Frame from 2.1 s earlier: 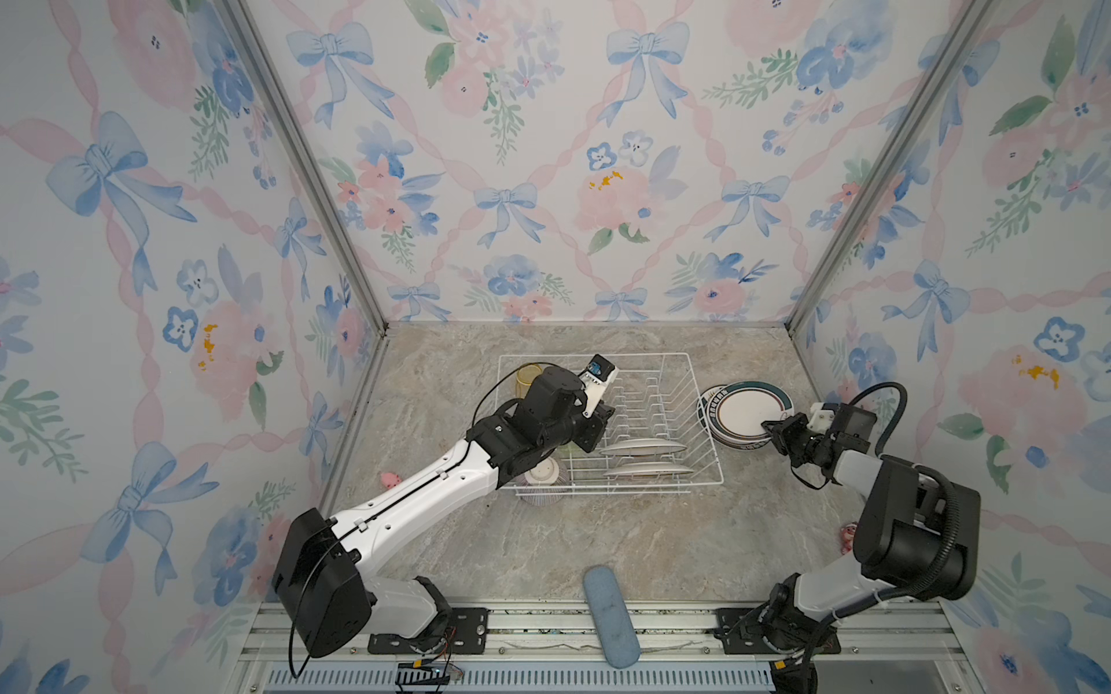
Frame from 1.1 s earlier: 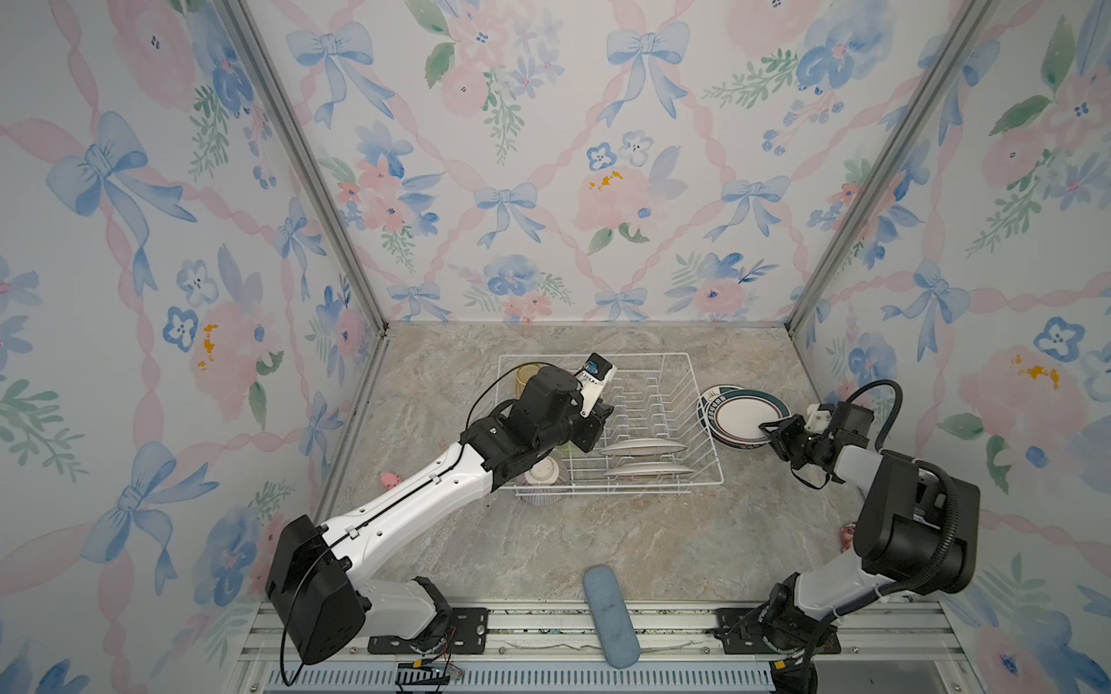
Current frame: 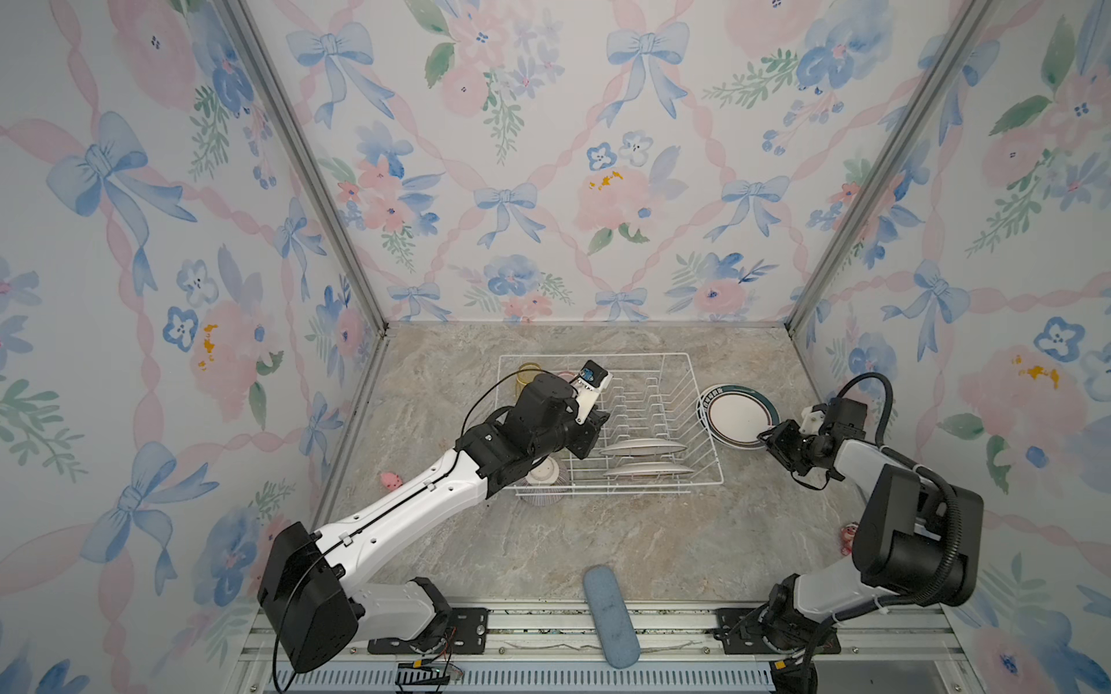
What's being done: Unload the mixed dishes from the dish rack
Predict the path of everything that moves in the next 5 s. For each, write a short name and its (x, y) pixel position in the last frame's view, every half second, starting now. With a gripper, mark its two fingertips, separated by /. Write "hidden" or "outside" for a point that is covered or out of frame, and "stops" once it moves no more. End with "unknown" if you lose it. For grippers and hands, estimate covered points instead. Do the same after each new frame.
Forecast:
robot's left gripper: (598, 410)/(606, 416) (597, 411)/(606, 417) (599, 420)/(608, 426) (615, 441)/(622, 448) (633, 435)/(640, 444) (642, 430)/(648, 440) (647, 426)/(652, 435) (651, 424)/(653, 428) (651, 423)/(651, 424) (650, 422)/(651, 423) (647, 409)/(647, 410)
robot's right gripper: (758, 436)/(767, 448) (756, 436)/(769, 451) (765, 424)/(780, 438) (743, 423)/(765, 432) stops

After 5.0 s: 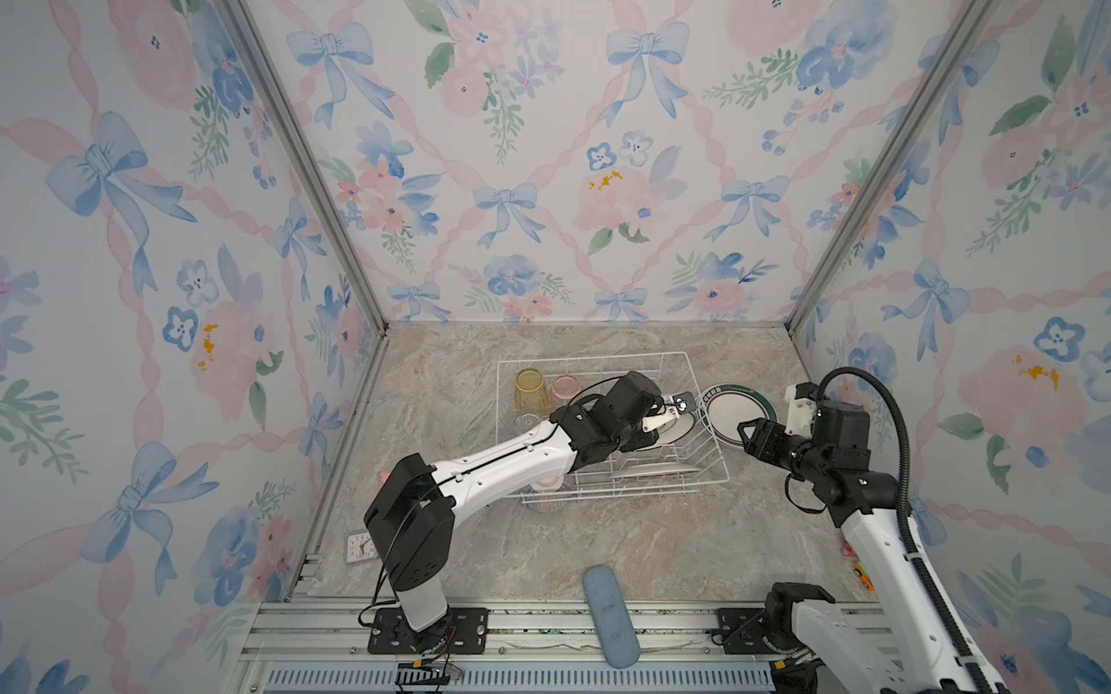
white plate with black characters: (654, 430) (653, 404) (653, 389) (663, 390) (676, 397) (677, 397) (678, 397) (692, 398) (741, 403) (768, 409) (762, 413)
robot's left gripper: (647, 409)/(647, 410) (631, 374)/(631, 375) (627, 366)/(628, 367) (634, 367)/(635, 368) (645, 372)/(645, 372) (646, 373)/(646, 374) (642, 374)/(646, 378) (620, 384)/(626, 389) (612, 424)/(619, 430) stops
robot's right gripper: (740, 426)/(764, 435) (730, 423)/(752, 430) (706, 416)/(717, 417) (702, 416)/(709, 412) (700, 413)/(705, 410) (698, 412)/(700, 410) (699, 410)/(699, 410) (711, 407)/(712, 407) (771, 409)/(772, 410) (777, 431)/(778, 432) (774, 428)/(775, 429)

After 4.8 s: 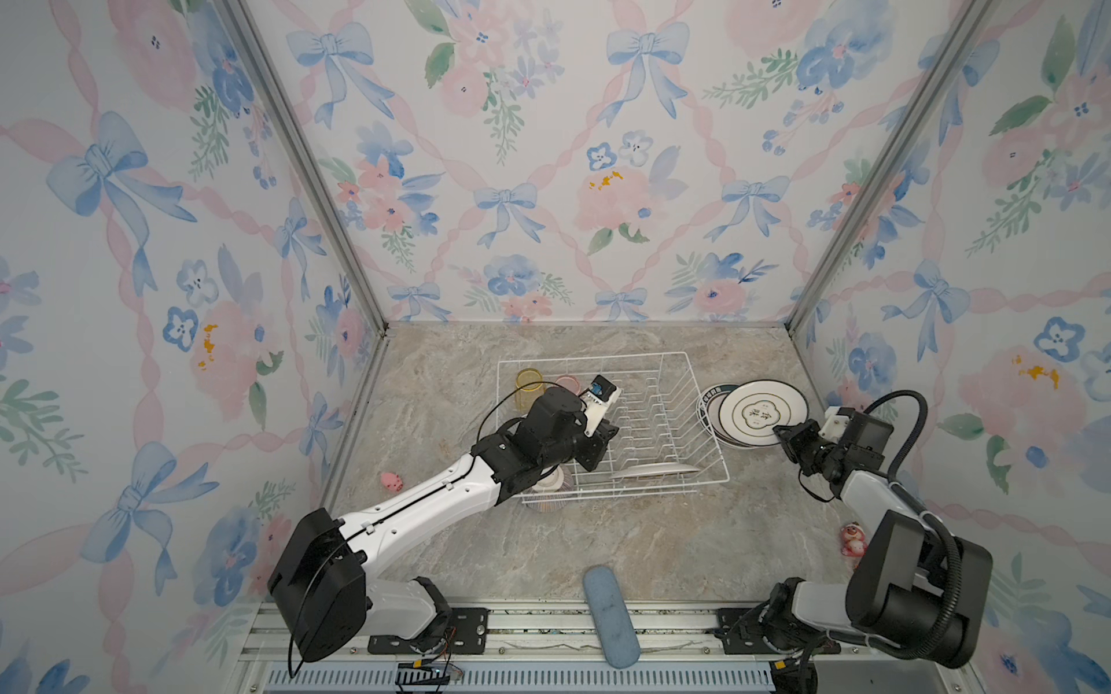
white plate with black characters: (764, 413) (760, 413) (755, 415) (750, 417) (747, 418) (745, 418) stops
robot's left gripper: (609, 425)/(615, 430) (610, 428)/(616, 433) (611, 430)/(617, 434) (611, 429)/(617, 434) (611, 428)/(617, 433) (609, 431)/(615, 436) (610, 431)/(616, 437) (611, 434)/(617, 439) (609, 438)/(615, 444) (611, 443)/(617, 449) (618, 451)/(624, 458)
robot's right gripper: (775, 428)/(776, 430) (770, 428)/(771, 430) (764, 432)/(764, 433) (761, 428)/(763, 432) (754, 431)/(760, 440) (752, 437)/(762, 448) (750, 440)/(764, 454) (747, 435)/(768, 451) (739, 431)/(762, 446) (748, 430)/(772, 445) (758, 416)/(787, 430)

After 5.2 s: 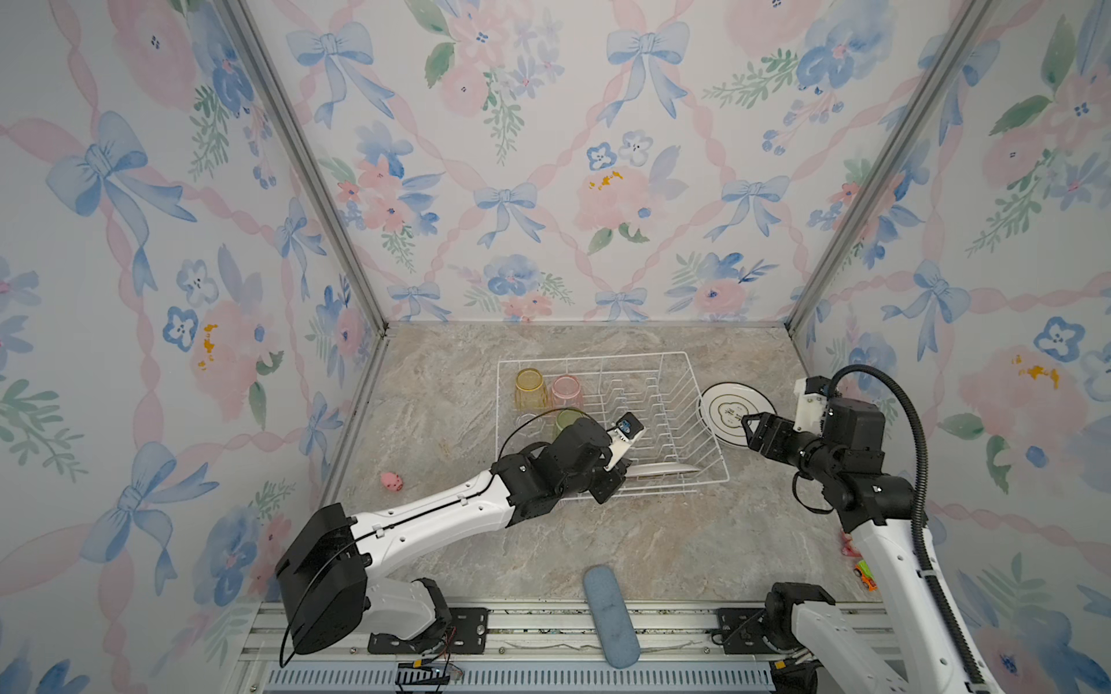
plate with orange sunburst: (656, 468) (656, 468) (656, 468) (656, 468) (656, 467) (649, 468) (647, 452) (644, 436) (644, 423) (653, 423) (661, 423)
robot's left gripper: (622, 455)/(628, 462) (639, 465)/(644, 473) (658, 467)/(662, 477) (657, 461)/(659, 466) (658, 452)/(659, 453) (651, 448)/(651, 449) (647, 431)/(648, 432) (632, 406)/(633, 407) (620, 398)/(621, 399) (625, 391)/(625, 392) (633, 395)/(634, 395)
robot's right gripper: (744, 419)/(775, 429) (736, 424)/(768, 432) (735, 426)/(767, 435) (735, 429)/(767, 438) (737, 429)/(769, 437) (737, 429)/(769, 438) (736, 428)/(769, 437) (722, 426)/(750, 433) (700, 427)/(714, 428) (694, 428)/(702, 427) (686, 427)/(690, 425)

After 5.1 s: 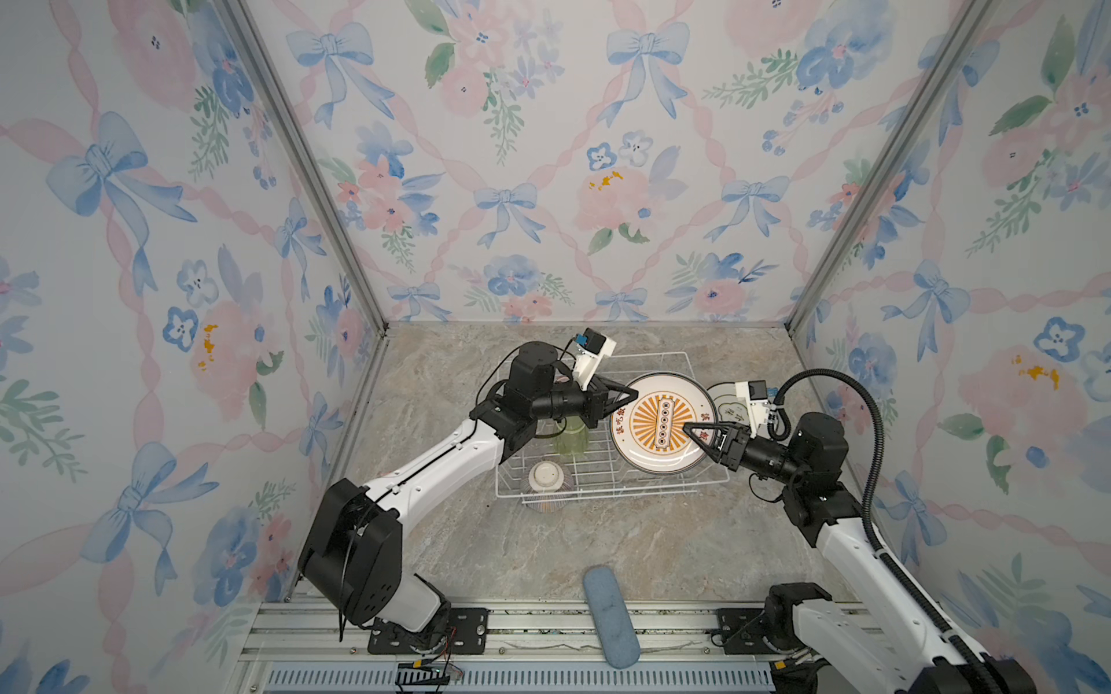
plate with orange sunburst: (663, 423) (663, 425) (683, 415) (734, 400) (767, 403) (762, 406) (753, 413) (751, 414) stops
robot's left gripper: (634, 394)/(635, 395) (635, 396)/(635, 396) (624, 394)/(628, 397) (588, 423)/(592, 427) (588, 431)/(592, 434) stops
robot's right gripper: (684, 427)/(688, 425) (682, 426)/(683, 425) (685, 424)/(686, 424) (763, 405)/(764, 407) (780, 416)/(781, 418) (774, 416)/(775, 419) (765, 421)/(767, 425) (757, 424)/(762, 434) stops

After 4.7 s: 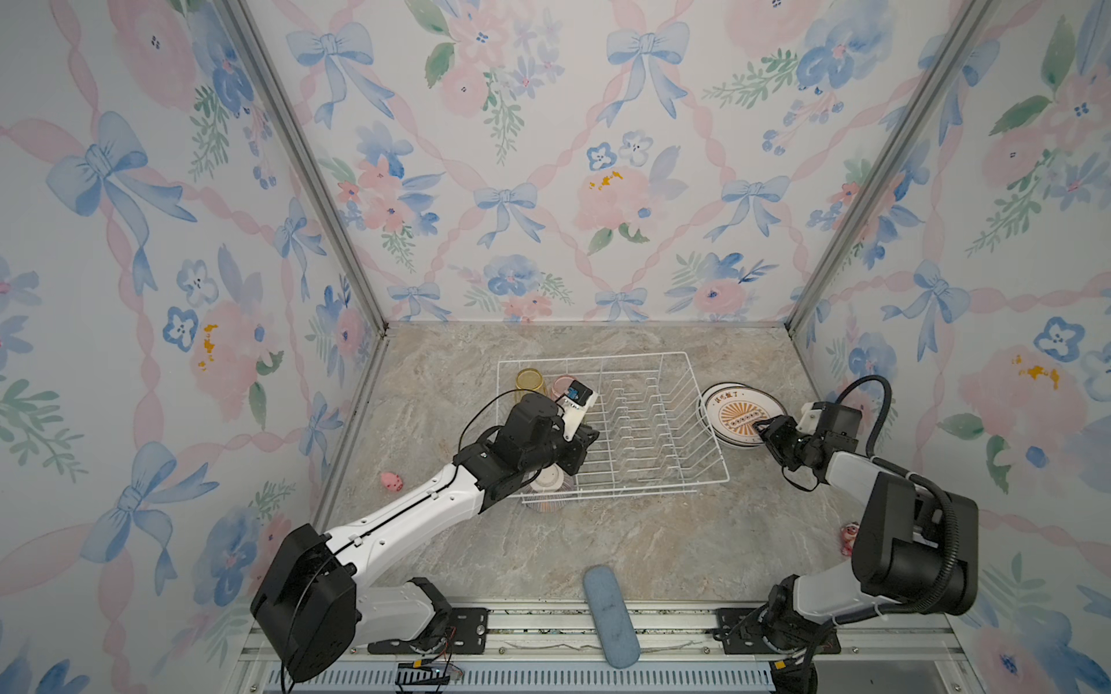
robot's left gripper: (592, 431)/(596, 435) (590, 434)/(594, 437) (589, 436)/(594, 440) (588, 438)/(593, 441) (587, 438)/(591, 442) (574, 441)/(579, 444) (565, 447)/(580, 456) (551, 421)/(576, 432) (559, 410)/(588, 422) stops
robot's right gripper: (753, 425)/(763, 439) (755, 429)/(766, 445) (754, 430)/(769, 447) (757, 424)/(783, 443) (746, 424)/(773, 441) (772, 410)/(801, 429) (735, 409)/(769, 422) (691, 425)/(724, 429) stops

